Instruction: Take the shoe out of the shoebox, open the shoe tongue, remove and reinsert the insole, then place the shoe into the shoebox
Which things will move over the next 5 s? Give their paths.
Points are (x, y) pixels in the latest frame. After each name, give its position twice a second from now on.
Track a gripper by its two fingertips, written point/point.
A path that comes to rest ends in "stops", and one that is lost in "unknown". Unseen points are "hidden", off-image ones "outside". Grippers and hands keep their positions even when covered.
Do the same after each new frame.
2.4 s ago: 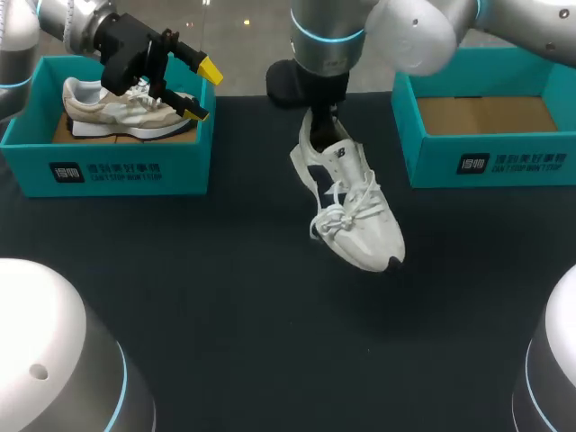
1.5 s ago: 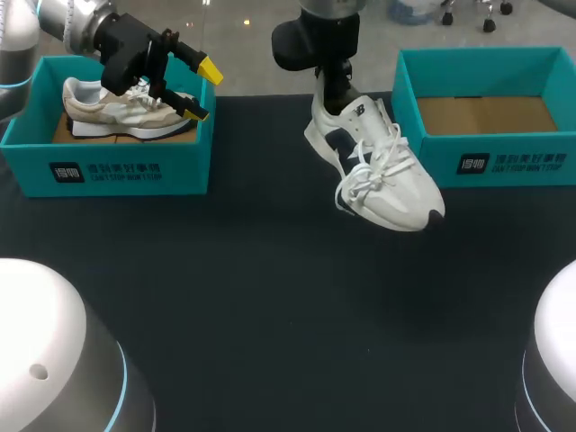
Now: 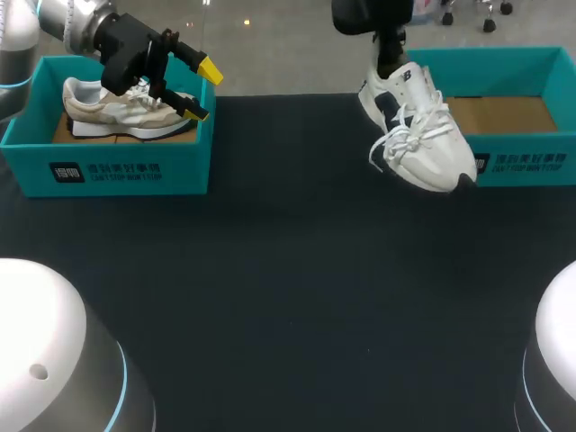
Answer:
white sneaker: (419, 128) (465, 120) (511, 112) (544, 104) (570, 94) (560, 92) (540, 92) (525, 84) (514, 69) (516, 63) (515, 72)
robot's right gripper: (382, 70)/(380, 63) (450, 63)/(448, 57) (471, 60)/(468, 54) (503, 56)/(500, 50) (551, 53)/(550, 47) (561, 54)/(562, 48) (574, 57)/outside outside outside outside outside

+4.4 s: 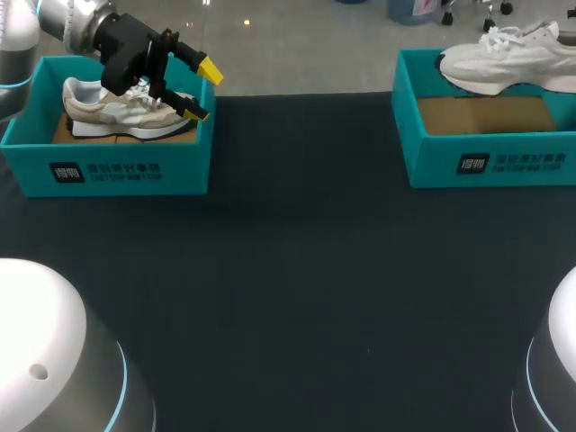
white sneaker: (517, 62) (516, 67) (510, 95) (507, 111) (505, 124) (504, 129) stops
robot's left gripper: (219, 83)/(206, 116) (219, 83)/(206, 116) (219, 83)/(206, 116) (219, 83)/(206, 116) (219, 83)/(206, 116) (219, 83)/(206, 116) (219, 83)/(206, 116) (219, 83)/(206, 116) (219, 83)/(206, 116) (219, 83)/(206, 116) (213, 92)/(196, 121)
robot's right gripper: outside outside outside outside (574, 132)/outside (571, 140)/outside (554, 129)/outside (548, 97)/outside (542, 78)/outside stops

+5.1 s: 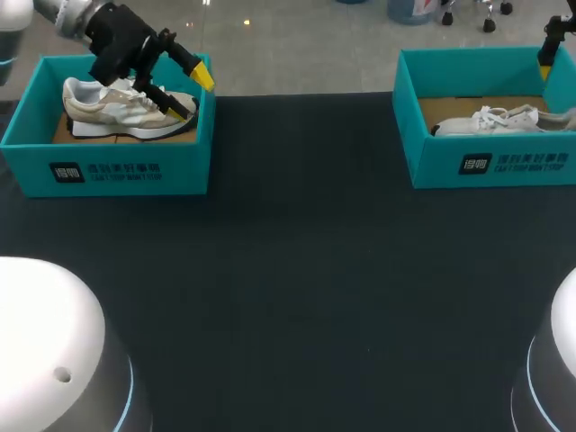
robot's left gripper: (209, 89)/(190, 117) (171, 78)/(140, 96) (124, 91)/(81, 97) (112, 95)/(68, 102) (97, 99)/(50, 101) (74, 103)/(27, 100) (69, 91)/(25, 89) (77, 90)/(34, 87) (76, 83)/(34, 81) (71, 79)/(43, 78) (77, 86)/(49, 84)

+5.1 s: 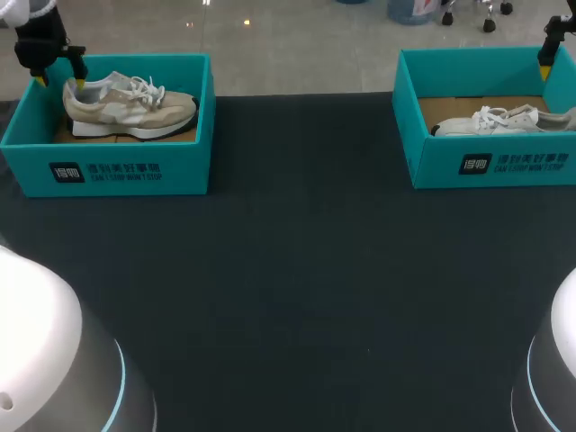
beige sneaker: (129, 109) (129, 109) (129, 109) (129, 111) (127, 104) (119, 76) (107, 43) (101, 21) (104, 24) (116, 31) (148, 31)
robot's left gripper: (79, 87)/(49, 85) (83, 96)/(53, 93) (88, 108)/(60, 105) (81, 115)/(65, 114) (72, 112)/(64, 112) (61, 85)/(53, 84) (44, 46)/(35, 45) (31, 20)/(23, 19) (31, 20)/(22, 19) (47, 32)/(38, 31) (76, 34)/(66, 33)

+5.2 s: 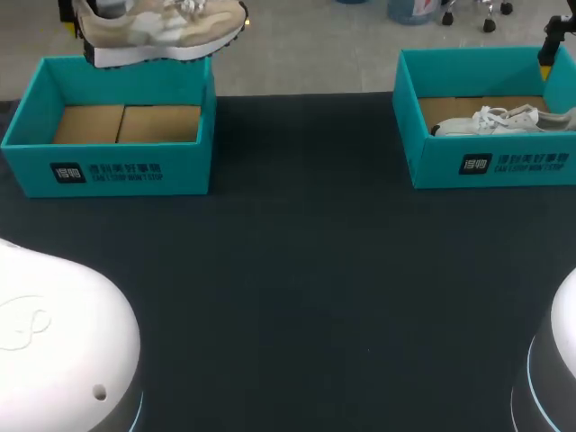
beige sneaker: (159, 30) (200, 48) (232, 70) (252, 83) (274, 95) (325, 127) (344, 159) (338, 183) (330, 216) (323, 251) (323, 266)
robot's left gripper: (87, 36)/(77, 36) (124, 55)/(115, 55) (153, 78)/(143, 77) (171, 91)/(161, 90) (180, 96)/(171, 95) (236, 129)/(226, 128) (254, 162)/(243, 162) (242, 179)/(232, 179) (245, 221)/(235, 221) (240, 262)/(231, 262) (246, 271)/(237, 271)

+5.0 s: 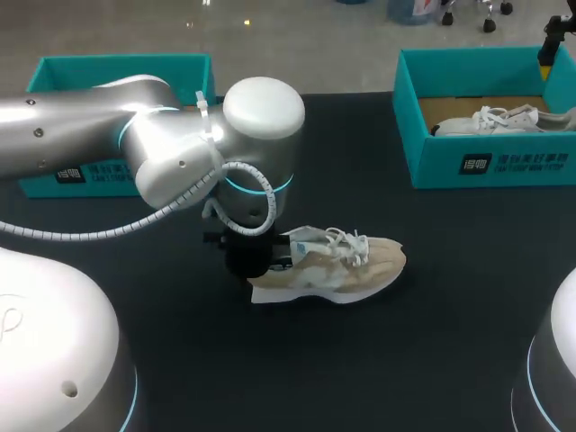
robot's left gripper: (246, 271)/(237, 271) (256, 273)/(228, 272) (271, 240)/(225, 254) (252, 222)/(210, 247) (251, 226)/(212, 258) (235, 220)/(205, 258) (224, 223)/(205, 265) (221, 226)/(204, 269) (221, 226)/(204, 269) (208, 220)/(197, 260) (204, 220)/(196, 259)

